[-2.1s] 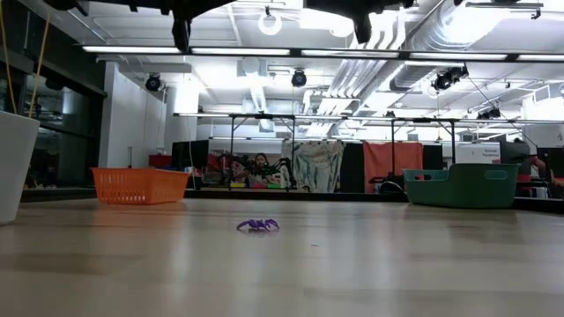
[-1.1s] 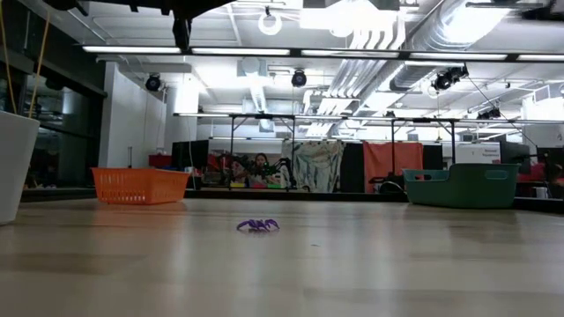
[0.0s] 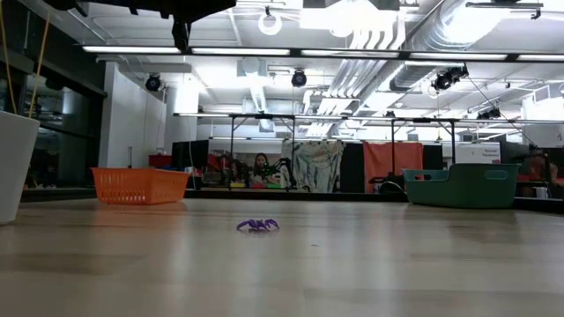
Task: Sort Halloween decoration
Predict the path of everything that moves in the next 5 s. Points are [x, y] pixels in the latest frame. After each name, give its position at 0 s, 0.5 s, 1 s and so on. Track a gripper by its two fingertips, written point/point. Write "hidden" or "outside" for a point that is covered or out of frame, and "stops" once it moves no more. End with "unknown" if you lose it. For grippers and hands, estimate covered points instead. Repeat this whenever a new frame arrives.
purple toy spider: [258, 225] [258, 225] [258, 225] [258, 225] [260, 225] [290, 223] [370, 200] [343, 86] hidden hidden hidden
robot's left gripper: [235, 2]/[235, 2] [235, 2]/[235, 2] outside outside outside outside outside outside outside outside outside
robot's right gripper: outside outside [328, 94]/[308, 101] [255, 205]/[236, 198] [273, 236]/[252, 229] [280, 238]/[278, 238] [365, 201]/[365, 201] [335, 97]/[335, 97] outside outside outside

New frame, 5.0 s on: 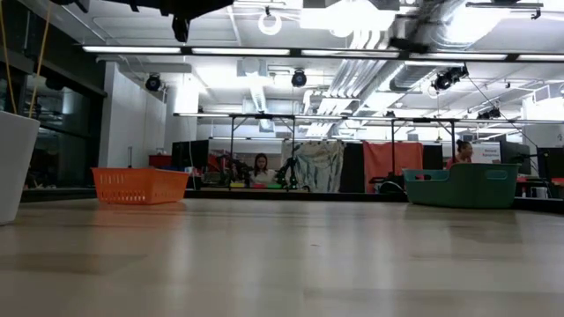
robot's left gripper: [233, 0]/[233, 0] [232, 19]/[232, 19] [232, 23]/[232, 23] [228, 7]/[228, 7] outside outside [151, 3]/[151, 3] [157, 35]/[157, 35] [159, 52]/[159, 52] stops
robot's right gripper: outside outside outside outside outside outside outside [392, 1]/[392, 1] [430, 36]/[430, 36] [441, 67]/[441, 67] [440, 89]/[440, 89]

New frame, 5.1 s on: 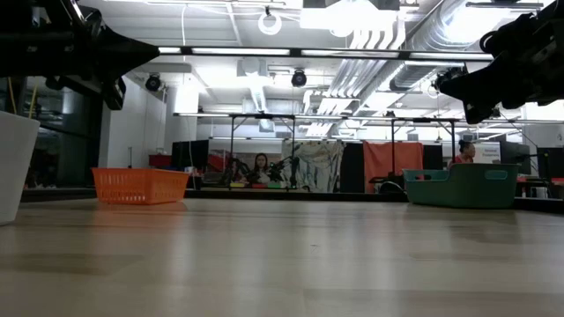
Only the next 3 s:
robot's left gripper: [159, 54]/[159, 54] [148, 38]/[148, 38] [140, 26]/[140, 26] [137, 65]/[137, 65] stops
robot's right gripper: [440, 89]/[440, 89] [442, 73]/[442, 73] [442, 75]/[442, 75] stops

